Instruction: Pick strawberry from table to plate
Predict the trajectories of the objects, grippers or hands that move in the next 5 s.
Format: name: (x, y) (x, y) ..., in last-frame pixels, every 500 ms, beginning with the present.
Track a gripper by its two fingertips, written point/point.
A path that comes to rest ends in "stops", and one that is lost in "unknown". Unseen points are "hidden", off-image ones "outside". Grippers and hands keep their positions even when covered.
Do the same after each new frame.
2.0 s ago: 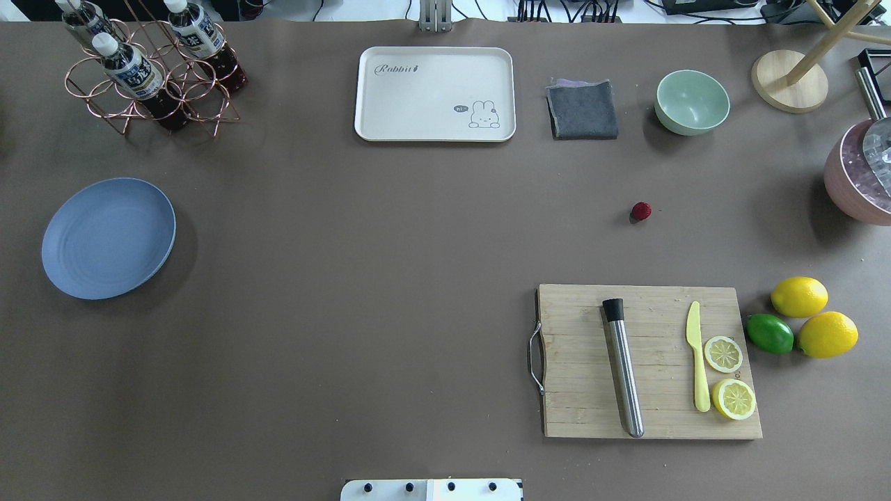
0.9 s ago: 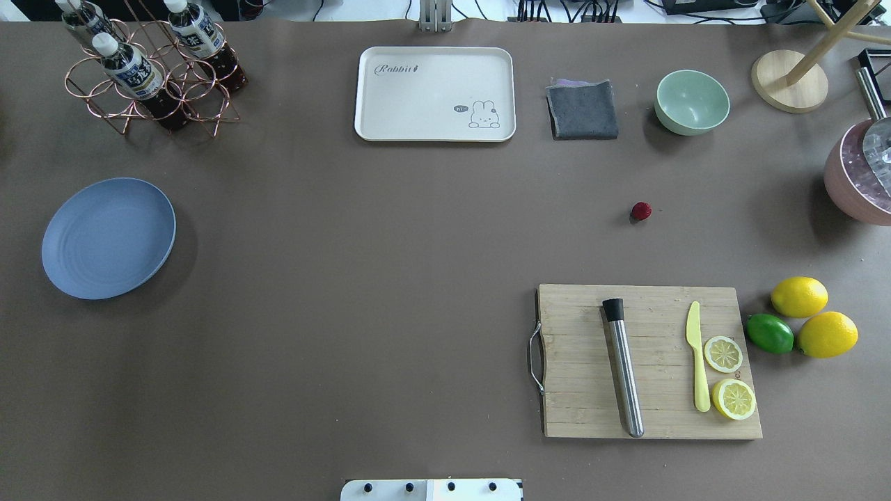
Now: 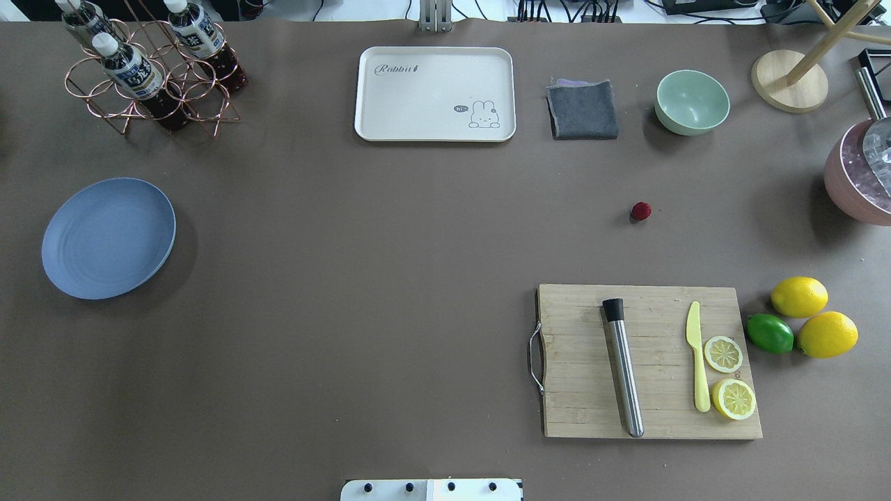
blue plate: (109, 238) (109, 238) (109, 238) (109, 238) (109, 238) (123, 236) (159, 219) (266, 198) (363, 200) (408, 213) (423, 225)
robot's left gripper: outside outside outside (15, 218)/(54, 226) (39, 225)/(72, 232) (71, 232)/(73, 233) (105, 215)/(106, 215) (200, 204)/(202, 204) (303, 213)/(304, 213) (357, 237)/(359, 237) (366, 248)/(368, 248)
robot's right gripper: outside outside (833, 169)/(886, 158) (766, 180)/(817, 173) (757, 180)/(808, 174) stops

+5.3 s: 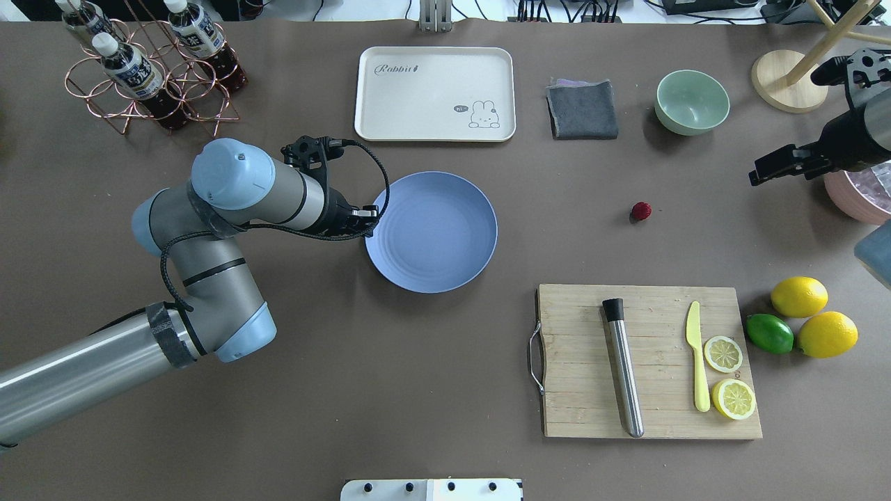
red strawberry: (640, 212) (640, 212) (640, 212) (640, 212) (640, 212) (640, 212) (637, 211) (633, 209) (628, 207) (561, 209) (478, 225)
robot's left gripper: (366, 248)/(370, 248) (308, 228)/(348, 222) (140, 185)/(184, 187) outside outside outside outside outside outside outside outside
robot's right gripper: (752, 180)/(803, 173) (735, 177)/(785, 170) (681, 183)/(731, 179) (642, 189)/(693, 184) (620, 183)/(667, 179) (628, 194)/(669, 190) (621, 202)/(660, 199) (622, 209)/(652, 207) (612, 199)/(629, 199) (551, 195)/(569, 197) (462, 231)/(480, 235)

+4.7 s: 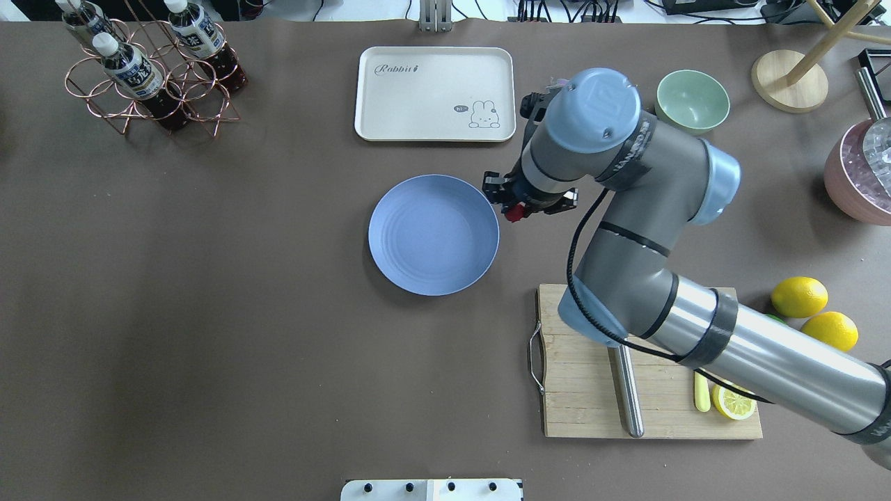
red strawberry: (514, 212) (447, 237) (439, 238) hidden hidden (437, 238) stops
robot's right gripper: (507, 209)/(525, 212) (441, 235)/(459, 239) (431, 231)/(448, 235) (434, 233)/(451, 237) (433, 232)/(454, 236) (423, 209)/(472, 219) (519, 152)/(573, 154) (723, 125)/(780, 114) outside outside outside

